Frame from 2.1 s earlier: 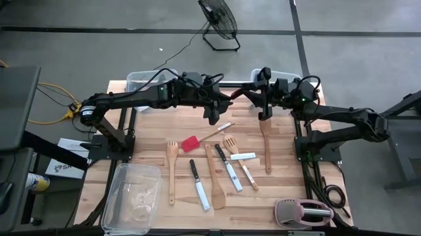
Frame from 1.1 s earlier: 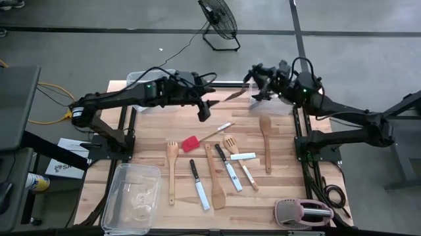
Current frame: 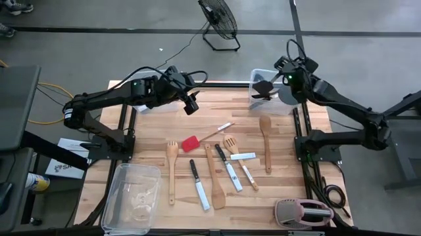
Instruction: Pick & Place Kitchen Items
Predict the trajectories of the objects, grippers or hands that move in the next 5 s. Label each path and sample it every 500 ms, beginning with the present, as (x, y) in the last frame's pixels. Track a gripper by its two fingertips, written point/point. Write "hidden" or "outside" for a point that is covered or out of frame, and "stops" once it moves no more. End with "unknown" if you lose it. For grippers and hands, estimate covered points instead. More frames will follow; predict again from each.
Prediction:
black spatula: (273, 81) (273, 89) stops
robot's left gripper: (193, 80)/(199, 90) (191, 82)/(197, 92) (191, 82)/(197, 92) (191, 82)/(197, 92) (191, 82)/(197, 92) (189, 84)/(195, 93) (184, 90)/(190, 98) (181, 94)/(188, 101) (175, 98)/(182, 106) (174, 99)/(180, 107) (173, 100)/(179, 109)
robot's right gripper: (291, 61)/(294, 63) (284, 67)/(287, 69) (283, 70)/(288, 73) (280, 72)/(287, 75) (284, 70)/(291, 72) (274, 75)/(280, 73) (258, 102)/(261, 98) (247, 123)/(248, 118) (233, 131)/(236, 127) (217, 138)/(221, 134) (214, 140)/(218, 136)

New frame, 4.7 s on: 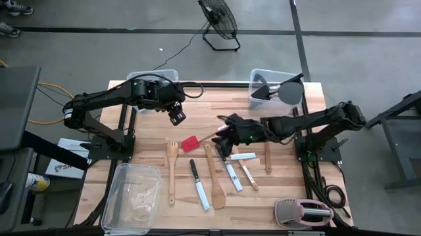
black-handled knife: (228, 167) (228, 167) (228, 167) (228, 167) (228, 167) (230, 166) (232, 165) (236, 155) (242, 139) (247, 126) (247, 120)
white knife sheath: (234, 178) (234, 178) (234, 178) (234, 178) (234, 178) (237, 175) (240, 174) (247, 164) (256, 147) (262, 132) (262, 124)
robot's left gripper: (174, 99)/(180, 107) (173, 103)/(178, 111) (172, 111)/(177, 120) (173, 111)/(178, 119) (173, 111)/(178, 119) (173, 111)/(178, 119) (173, 111)/(178, 119) (180, 111)/(185, 119) (196, 106)/(200, 114) (213, 103)/(215, 113) (221, 110)/(222, 120)
robot's right gripper: (213, 139)/(216, 134) (218, 146)/(221, 143) (220, 154)/(225, 150) (221, 154)/(228, 149) (221, 158)/(229, 153) (222, 160)/(227, 156) (224, 159)/(226, 158) (225, 155)/(227, 153) (235, 139)/(236, 137) (239, 123)/(240, 121) (238, 119)/(238, 116)

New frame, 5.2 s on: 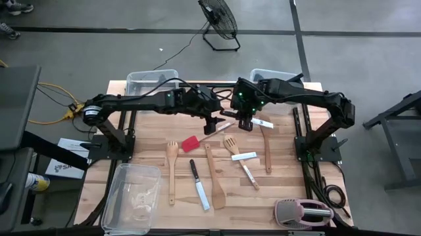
black-handled knife: (246, 119) (246, 118) (245, 120) (241, 120) (232, 115) (224, 111) (207, 104) (188, 96) (162, 86) (148, 82) (146, 82)
white knife sheath: (261, 123) (263, 120) (262, 121) (259, 120) (256, 114) (253, 108) (250, 111) (248, 116) stops
robot's left gripper: (224, 110)/(225, 120) (225, 113)/(226, 123) (225, 113)/(227, 123) (225, 119)/(226, 123) (223, 120)/(224, 123) (214, 112)/(215, 115) (202, 105)/(204, 108) (181, 102)/(183, 106) (152, 91)/(155, 94) (146, 90)/(149, 92) (149, 90)/(151, 92)
robot's right gripper: (237, 119)/(237, 116) (236, 119)/(236, 117) (235, 121)/(235, 119) (234, 123)/(234, 121) (235, 125)/(235, 119) (241, 115)/(242, 105) (249, 102)/(252, 91) (252, 98)/(255, 87) (252, 92)/(256, 82) (248, 88)/(253, 78) (248, 88)/(253, 78)

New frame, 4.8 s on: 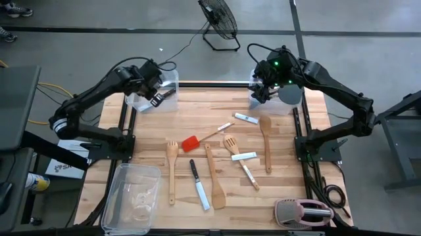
robot's left gripper: (149, 89)/(152, 91) (147, 88)/(150, 90) (147, 87)/(150, 89) (145, 86)/(150, 88) (146, 87)/(151, 89) (149, 81)/(154, 83) (164, 93)/(167, 97) (179, 113)/(180, 119) (189, 139)/(190, 144) (196, 160)/(193, 166) (201, 163)/(193, 169)

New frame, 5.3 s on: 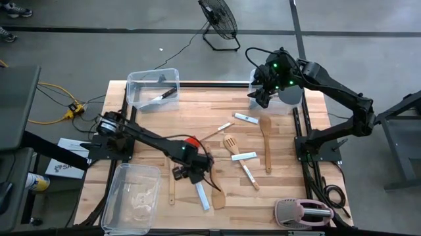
black-handled knife with white sheath: (199, 185) (197, 185) (196, 185) (196, 185) (196, 185) (197, 185) (200, 184) (201, 183) (206, 172) (209, 150) (202, 119)
robot's left gripper: (203, 170)/(194, 173) (202, 173)/(194, 176) (205, 171)/(197, 175) (199, 172)/(190, 176) (200, 173)/(191, 176) (196, 174)/(190, 176) (194, 175)/(192, 176) (195, 174)/(192, 176) (199, 167)/(197, 170) (204, 145)/(203, 148) (196, 114)/(196, 118)
robot's right gripper: (248, 96)/(252, 86) (249, 96)/(252, 86) (249, 96)/(252, 86) (249, 97)/(252, 87) (249, 97)/(252, 87) (250, 98)/(253, 88) (250, 104)/(253, 94) stops

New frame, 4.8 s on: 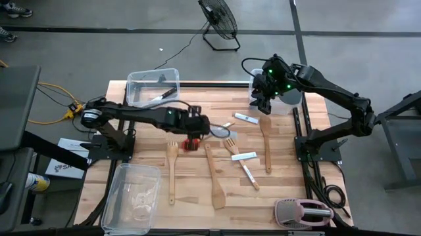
black-handled knife with white sheath: (209, 132) (191, 100) (175, 89) (158, 79) (156, 88) (155, 91) (155, 92) (156, 95) stops
robot's left gripper: (202, 126)/(202, 130) (183, 97)/(184, 100) (160, 78)/(163, 81) (152, 86)/(154, 88) (148, 91)/(150, 93) (148, 93)/(150, 96) (148, 94)/(150, 96) (148, 93)/(150, 96) (149, 93)/(149, 93) (154, 83)/(154, 83) (166, 83)/(166, 83)

